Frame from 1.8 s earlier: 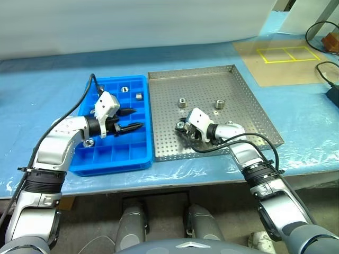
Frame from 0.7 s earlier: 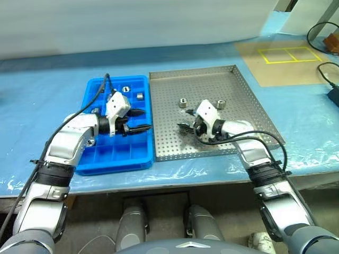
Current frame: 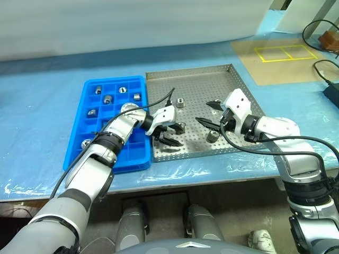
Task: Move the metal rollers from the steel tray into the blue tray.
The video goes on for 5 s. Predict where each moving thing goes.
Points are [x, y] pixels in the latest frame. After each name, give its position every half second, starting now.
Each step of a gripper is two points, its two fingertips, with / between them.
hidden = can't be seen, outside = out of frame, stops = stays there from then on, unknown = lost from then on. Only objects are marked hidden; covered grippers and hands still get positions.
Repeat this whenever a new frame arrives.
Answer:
metal roller: [181, 128] [180, 124] [180, 123] [178, 122] [169, 124] [158, 115] [156, 108] [167, 101] [180, 102] [186, 107] [187, 107]
metal roller: [218, 104] [215, 103] [214, 103] [215, 103] [214, 104] [213, 103] [212, 102] [211, 102] hidden hidden hidden
left gripper: [183, 129]/[183, 145] [188, 124]/[187, 139] [187, 122]/[188, 135] [184, 120]/[189, 130] [177, 120]/[184, 128] [171, 109]/[175, 121] [173, 101]/[175, 115] [185, 90]/[189, 102] [194, 89]/[200, 93] [199, 94]/[202, 95] [195, 91]/[198, 93]
right gripper: [206, 103]/[195, 118] [210, 108]/[199, 123] [210, 110]/[199, 124] [210, 111]/[200, 125] [212, 113]/[201, 126] [213, 113]/[201, 126] [208, 111]/[197, 124] [199, 102]/[187, 116] [191, 96]/[178, 111] [189, 97]/[178, 112] [189, 100]/[179, 112]

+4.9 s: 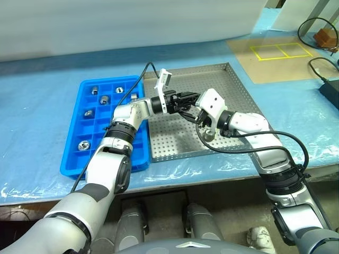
metal roller: [186, 107] [190, 108] [191, 106] [191, 105] [191, 103] [191, 103] [191, 103] [191, 100] [165, 105] [135, 112] [114, 119]
metal roller: [209, 135] [209, 135] [210, 135] [210, 135] [210, 135] [210, 135] [210, 135] [209, 135] [212, 136] [216, 138] [218, 138]
metal roller: hidden [177, 102] [179, 103] hidden hidden hidden hidden hidden hidden hidden [188, 104]
left gripper: [199, 94]/[201, 95] [180, 80]/[186, 83] [182, 91]/[188, 96] [191, 98]/[197, 104] [191, 99]/[197, 105] [191, 98]/[198, 104] [191, 98]/[198, 103] [190, 96]/[197, 101] [165, 101]/[171, 106] [136, 108]/[141, 113] [116, 115]/[121, 121]
right gripper: [188, 99]/[178, 112] [191, 102]/[183, 114] [192, 101]/[184, 112] [192, 99]/[185, 111] [192, 97]/[185, 110] [192, 97]/[185, 110] [192, 97]/[185, 109] [190, 92]/[179, 108] [185, 93]/[174, 109] [179, 96]/[168, 111] [175, 97]/[166, 112]

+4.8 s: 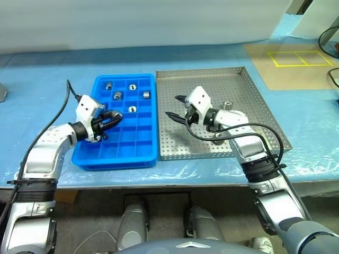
metal roller: [117, 116] [113, 120] [111, 121] hidden hidden hidden hidden hidden hidden hidden hidden
metal roller: [218, 139] [218, 138] [217, 138] [212, 137] [212, 137] [213, 136] [214, 137] [213, 136] stops
metal roller: [189, 104] [188, 104] [186, 103] [182, 103] [182, 103] [183, 104] [180, 103] [179, 103] [179, 103] stops
metal roller: [228, 106] [227, 106] [226, 105] [220, 104] [220, 105] [220, 105] [216, 104] hidden hidden [217, 103] [218, 103]
left gripper: [118, 112]/[123, 117] [114, 116]/[120, 122] [123, 95]/[133, 105] [166, 113]/[174, 128] [164, 114]/[171, 128] [162, 115]/[168, 129] [163, 115]/[170, 128] [158, 106]/[166, 117] [155, 105]/[164, 115] [158, 106]/[167, 116] [172, 107]/[180, 119]
right gripper: [175, 97]/[165, 112] [177, 96]/[167, 112] [191, 97]/[181, 112] [208, 114]/[199, 129] [211, 119]/[202, 132] [214, 123]/[204, 135] [207, 115]/[197, 127] [194, 92]/[182, 102] [186, 92]/[174, 100] [188, 82]/[176, 91] [210, 66]/[196, 76]

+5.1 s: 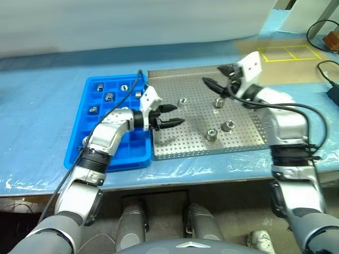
metal roller: hidden [99, 126] [100, 126] [97, 128] [94, 129] hidden [119, 117] [119, 117] [119, 117] hidden hidden
metal roller: [212, 135] [204, 134] [209, 134] [203, 126] [196, 117] [138, 110] [106, 134] [109, 143] [113, 148] [109, 151] [106, 150]
metal roller: [182, 103] [173, 102] [173, 102] [170, 102] [167, 102] [175, 101] hidden hidden [193, 103] [187, 101] [185, 101]
metal roller: [228, 125] [220, 123] [221, 123] [218, 123] [216, 122] [221, 124] hidden hidden [239, 131] hidden hidden
metal roller: [219, 103] [211, 102] [211, 102] [208, 101] [205, 100] [213, 101] hidden hidden hidden hidden [225, 103]
left gripper: [177, 107]/[185, 120] [204, 126]/[208, 141] [212, 126]/[218, 142] [206, 119]/[211, 132] [199, 111]/[205, 122] [143, 104]/[148, 114] [110, 127]/[118, 139] [110, 137]/[119, 148] [113, 108]/[127, 126] [135, 99]/[148, 117] [141, 99]/[153, 117]
right gripper: [217, 67]/[202, 78] [243, 77]/[224, 87] [251, 85]/[231, 94] [247, 86]/[228, 96] [242, 88]/[224, 98] [194, 88]/[183, 103] [161, 109]/[158, 127] [162, 108]/[159, 126] [177, 97]/[171, 114] [191, 85]/[179, 95] [188, 90]/[176, 99]

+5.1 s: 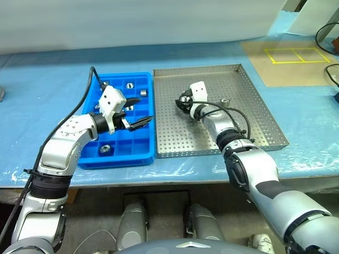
metal roller: [105, 150] [108, 151] [109, 149] [111, 148] [111, 147] [109, 148] [104, 151] [106, 150] [103, 151] [110, 147] [114, 145]
metal roller: [185, 101] [183, 102] [168, 104] [147, 107] [147, 116] [146, 116] [141, 116] [143, 115] [140, 116] [148, 115] [152, 115]
metal roller: hidden [234, 126] [236, 127] [238, 128] [238, 128] [234, 128] [231, 125] [233, 124] [194, 108] [155, 121] [151, 135]
metal roller: [225, 103] [225, 103] [227, 104] [230, 105] [230, 105] [226, 104] [220, 103] [222, 104] hidden [229, 105] [234, 107]
left gripper: [141, 99]/[154, 117] [142, 101]/[155, 118] [129, 103]/[141, 120] [111, 106]/[124, 122] [119, 104]/[132, 121] [135, 104]/[145, 121] [141, 103]/[150, 120] [140, 102]/[150, 118] [135, 102]/[145, 119] [112, 118]/[122, 137] [114, 129]/[124, 150]
right gripper: [186, 92]/[175, 101] [182, 96]/[174, 103] [167, 98]/[160, 106] [148, 102]/[142, 111] [162, 98]/[152, 112] [222, 96]/[209, 108] [233, 116]/[219, 125] [236, 119]/[225, 126] [197, 103]/[187, 111] [154, 115]/[148, 127] [157, 122]/[151, 134]

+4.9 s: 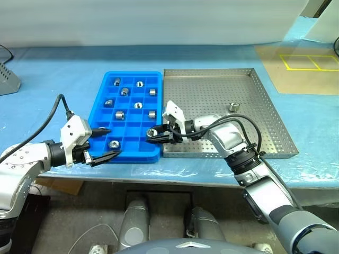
metal roller: [120, 115] [119, 115] hidden hidden hidden hidden [111, 119] [116, 117] [120, 115] [122, 114] hidden
metal roller: [114, 145] [113, 145] [107, 149] [105, 149] [104, 150] [104, 150] [106, 149] [111, 146] [115, 144] [114, 145] [106, 148]
metal roller: [152, 115] [151, 115] [144, 116] [142, 116] [141, 116] [141, 116] [143, 116] hidden hidden hidden [142, 115]
metal roller: [152, 133] [148, 141] [141, 146] [140, 146] [139, 146] [139, 146] [141, 145] [145, 144] [149, 143] [147, 143] [141, 145]
metal roller: [234, 107] hidden [224, 104] [221, 103] [220, 103] [221, 102] [168, 97] [154, 110] [140, 123] [131, 131] [123, 133]
left gripper: [112, 131]/[122, 151] [121, 123]/[131, 143] [133, 113]/[142, 131] [137, 116]/[145, 135] [138, 115]/[147, 134] [138, 115]/[147, 134] [113, 117]/[123, 133] [110, 120]/[121, 136] [106, 124]/[119, 139] [115, 118]/[127, 134] [137, 102]/[148, 118]
right gripper: [151, 128]/[146, 140] [180, 99]/[170, 111] [217, 78]/[205, 87] [219, 79]/[209, 89] [221, 92]/[212, 101] [221, 95]/[215, 104] [169, 92]/[161, 102] [156, 101]/[148, 112] [142, 111]/[135, 122] [155, 111]/[147, 120] [193, 104]/[183, 112]

